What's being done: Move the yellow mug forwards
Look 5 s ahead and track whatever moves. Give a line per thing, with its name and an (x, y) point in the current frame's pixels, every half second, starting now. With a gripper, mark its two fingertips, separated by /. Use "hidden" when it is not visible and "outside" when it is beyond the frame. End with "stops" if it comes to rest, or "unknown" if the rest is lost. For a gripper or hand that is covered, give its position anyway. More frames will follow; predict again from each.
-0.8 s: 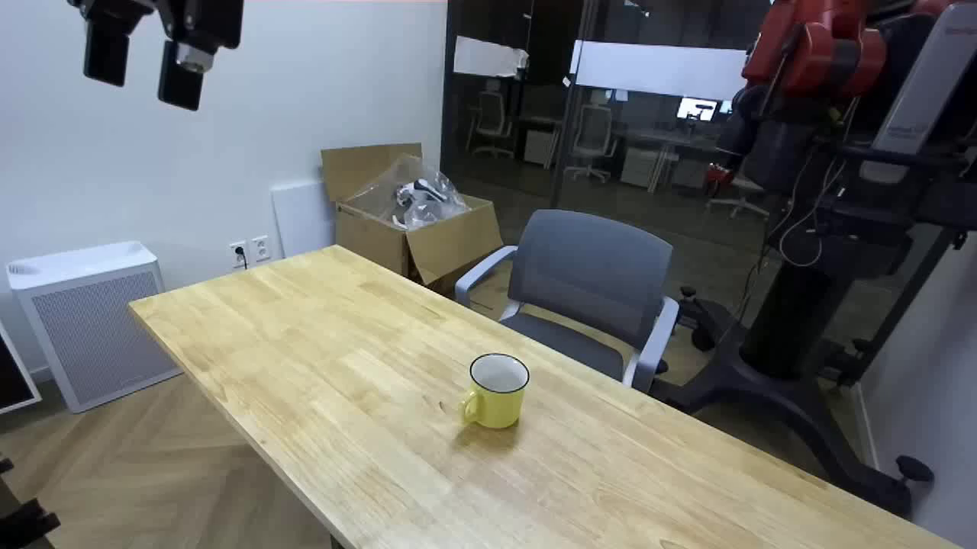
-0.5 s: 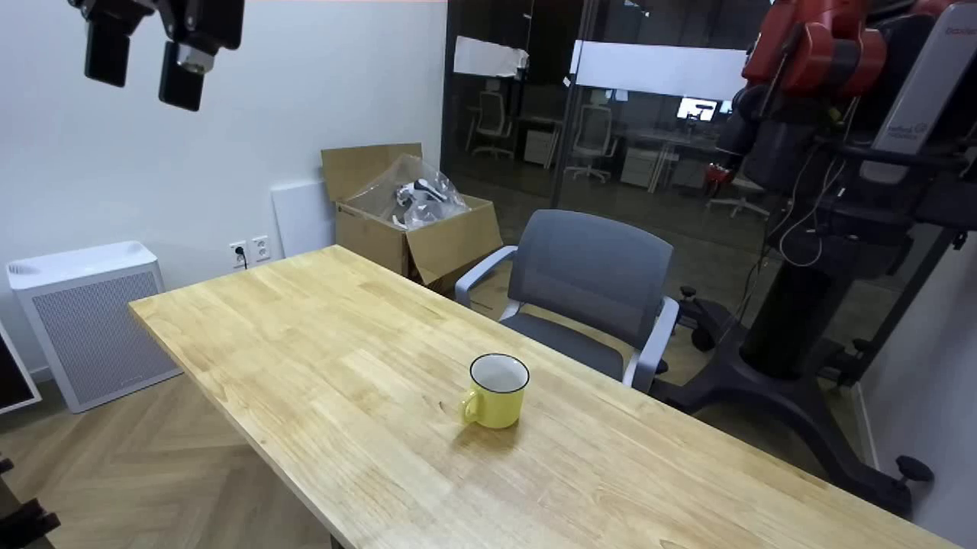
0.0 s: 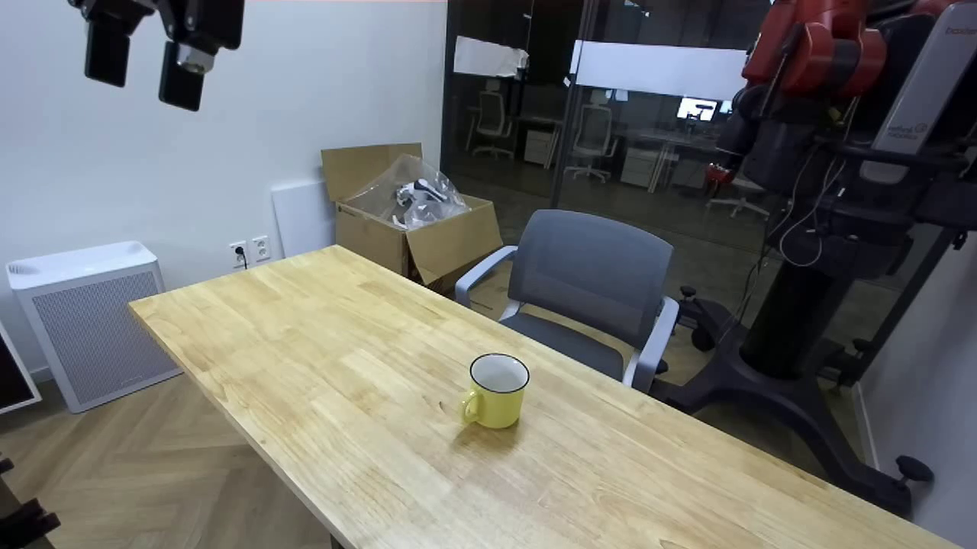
gripper: (182, 101)/(112, 78) (233, 105)/(164, 87) (456, 152)/(386, 161) (485, 183)/(417, 191) (491, 232)/(423, 227) (490, 242)/(422, 236) (510, 303)/(445, 295) (523, 334)/(462, 333) (508, 330)/(451, 324) (495, 346)/(442, 334) (502, 367)/(450, 354)

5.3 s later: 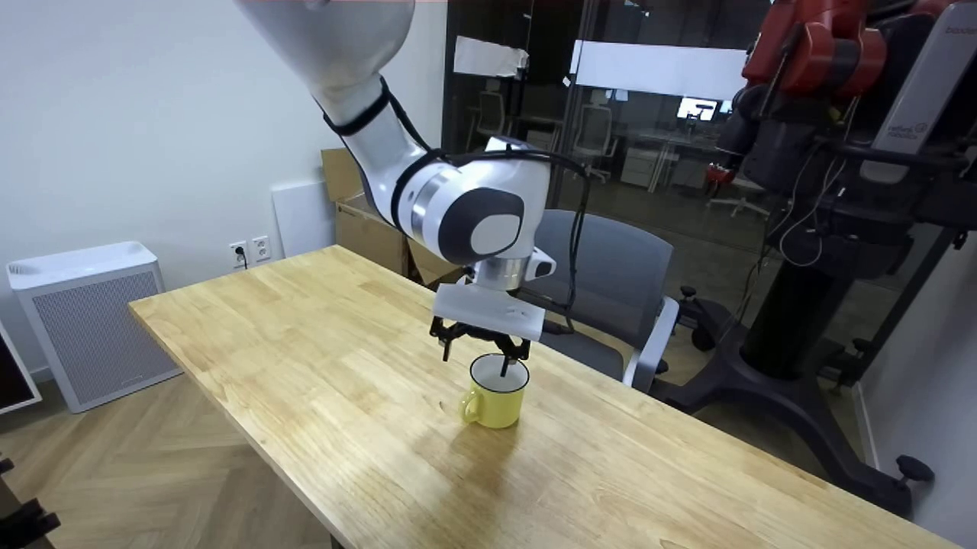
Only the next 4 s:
yellow mug: (496, 390) (498, 395) (508, 398) (510, 397) (504, 393) (471, 393) (423, 401) (410, 404) (398, 406)
gripper: (501, 373)/(449, 360) (511, 401)/(465, 389) (500, 397)/(479, 393) (488, 394)/(483, 393) (485, 392)/(480, 391) (449, 386)/(445, 385) (403, 395)/(399, 393) (390, 398)/(386, 395) (385, 388)/(362, 372)

